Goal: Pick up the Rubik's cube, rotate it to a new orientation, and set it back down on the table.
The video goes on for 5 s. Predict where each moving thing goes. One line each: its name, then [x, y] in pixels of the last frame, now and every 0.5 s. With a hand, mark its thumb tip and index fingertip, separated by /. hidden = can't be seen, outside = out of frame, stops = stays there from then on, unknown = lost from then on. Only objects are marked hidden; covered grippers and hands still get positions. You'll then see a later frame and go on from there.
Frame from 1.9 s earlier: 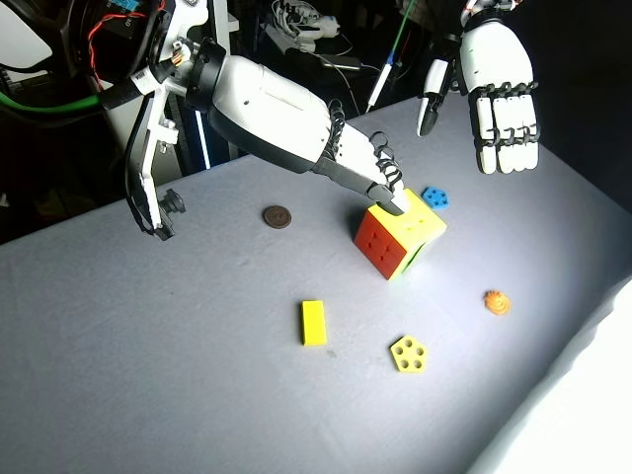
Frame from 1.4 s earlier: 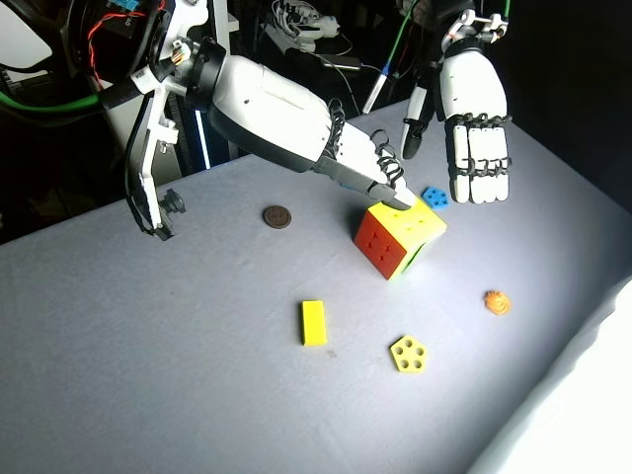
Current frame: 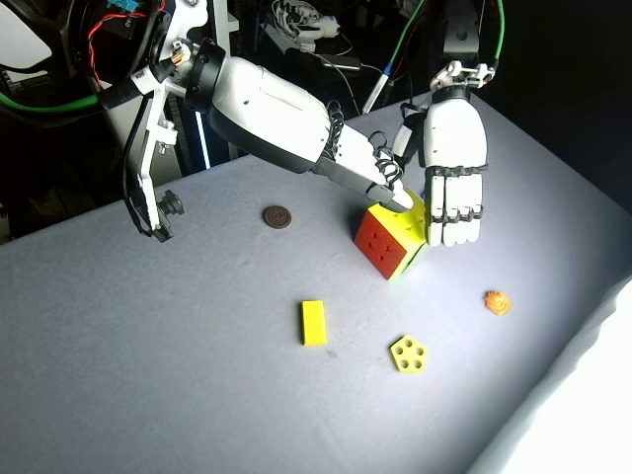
Rubik's cube: [400, 234] [400, 235] [400, 236] [400, 237] [400, 237] [400, 237] [399, 234] [406, 225] [418, 213] [429, 201] [428, 199]
left robot hand: [326, 156]/[402, 193] [326, 156]/[402, 193] [326, 156]/[402, 194] [326, 156]/[400, 196] [324, 158]/[392, 199] [322, 160]/[390, 199] [322, 160]/[391, 200] [326, 158]/[394, 197] [333, 154]/[400, 191] [339, 151]/[407, 185] [360, 145]/[427, 176]
right robot hand: [389, 179]/[434, 244] [391, 184]/[437, 253] [393, 189]/[439, 262] [395, 192]/[441, 270] [396, 194]/[442, 273] [397, 194]/[441, 272] [399, 194]/[432, 264] [402, 187]/[436, 251] [407, 174]/[452, 237] [412, 161]/[468, 224] [412, 158]/[468, 223]

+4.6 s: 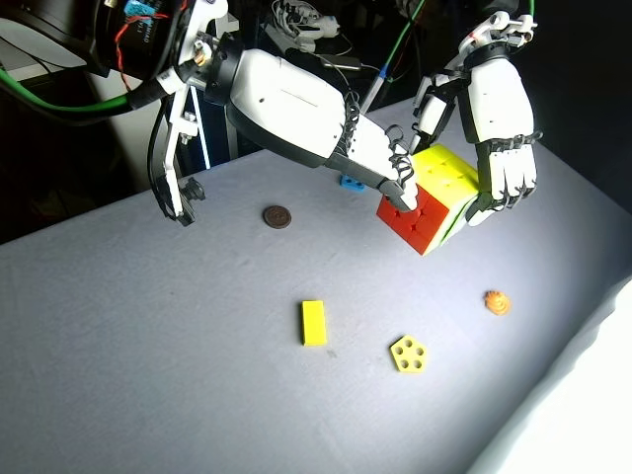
Rubik's cube: [432, 199] [429, 199] [430, 199] [432, 199] [436, 199] [440, 200] [443, 200] stops
left robot hand: [341, 150]/[408, 184] [364, 145]/[432, 175] [374, 146]/[441, 173] [369, 147]/[434, 174] [358, 148]/[423, 177] [354, 149]/[419, 179] [353, 151]/[418, 179] [348, 155]/[413, 181] [341, 163]/[404, 185] [335, 153]/[399, 181] [329, 143]/[394, 177]
right robot hand: [413, 158]/[471, 221] [413, 158]/[469, 223] [413, 158]/[469, 223] [414, 159]/[472, 222] [415, 160]/[476, 223] [418, 162]/[481, 224] [419, 163]/[484, 225] stops

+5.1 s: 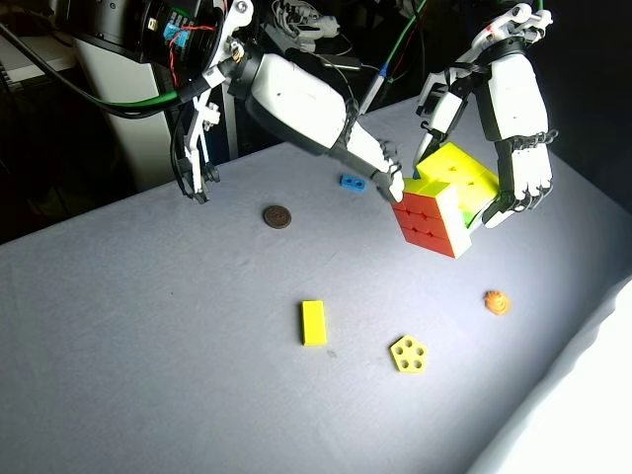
Rubik's cube: [445, 199] [452, 199] [455, 199] [459, 199] [465, 200] [469, 201] [468, 201] [469, 201] [467, 201] [450, 205] [426, 211]
left robot hand: [328, 141]/[393, 177] [331, 158]/[393, 188] [341, 162]/[404, 187] [351, 168]/[412, 189] [357, 181]/[414, 201] [359, 195]/[414, 215] [363, 197]/[417, 218] [369, 189]/[423, 209] [364, 168]/[422, 190] [356, 138]/[421, 166] [353, 118]/[422, 151]
right robot hand: [417, 165]/[488, 224] [422, 164]/[495, 223] [422, 165]/[497, 224] [425, 167]/[501, 224] [431, 169]/[509, 223] [433, 169]/[515, 223] [433, 169]/[514, 223] [433, 169]/[515, 223] [431, 169]/[513, 223] [422, 168]/[491, 227] [411, 168]/[462, 234]

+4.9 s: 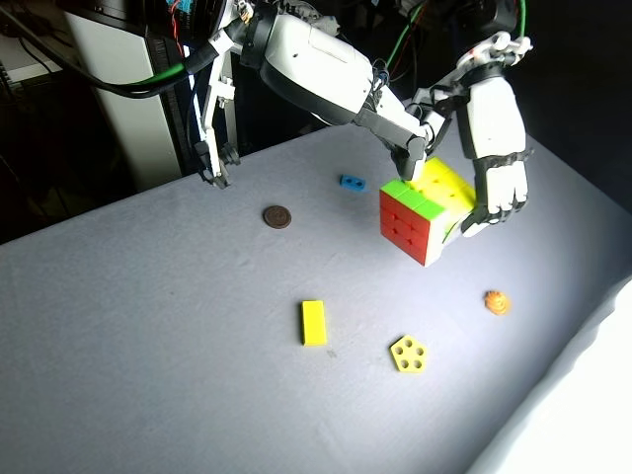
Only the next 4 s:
Rubik's cube: [430, 209] [412, 216] [399, 222] [394, 226] [391, 228] stops
left robot hand: [354, 114]/[423, 146] [351, 135]/[419, 170] [350, 149]/[417, 186] [350, 152]/[417, 190] [349, 154]/[416, 192] [348, 156]/[414, 193] [347, 159]/[412, 193] [343, 169]/[407, 205] [341, 191]/[404, 222]
right robot hand: [413, 167]/[466, 233] [404, 174]/[446, 237] [397, 180]/[430, 242] [393, 184]/[423, 246] [391, 186]/[421, 250] [389, 186]/[424, 255] [387, 186]/[427, 260] [377, 177]/[428, 258] [382, 168]/[461, 235]

